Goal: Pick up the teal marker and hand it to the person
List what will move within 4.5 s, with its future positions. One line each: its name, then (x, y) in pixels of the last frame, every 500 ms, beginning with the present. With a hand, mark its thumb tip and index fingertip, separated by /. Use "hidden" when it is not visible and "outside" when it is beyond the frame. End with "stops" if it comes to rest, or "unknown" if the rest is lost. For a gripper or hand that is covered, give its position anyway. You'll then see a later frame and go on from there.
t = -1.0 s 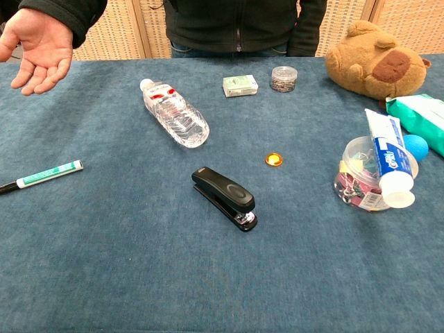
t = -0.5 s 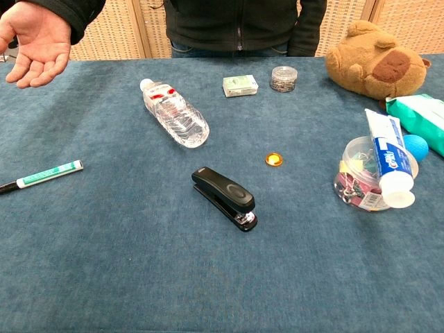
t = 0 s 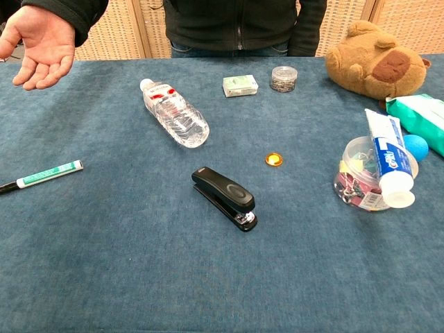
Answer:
teal and white marker with black cap: (38, 178) (38, 178) (38, 178) (36, 179) (10, 175) hidden hidden (2, 30) (14, 49) (19, 57)
five-fingered robot hand: outside (37, 183)/(47, 160) (39, 185)/(43, 167) (40, 186)/(38, 174) (8, 183)/(8, 170) outside outside outside outside outside
human hand: (2, 56)/(16, 83) (2, 58)/(16, 85) (2, 60)/(16, 86) (2, 61)/(16, 88) (3, 62)/(18, 89) (2, 62)/(15, 88) (0, 58)/(9, 86) (0, 54)/(4, 84) (0, 50)/(1, 80) (0, 47)/(0, 76)

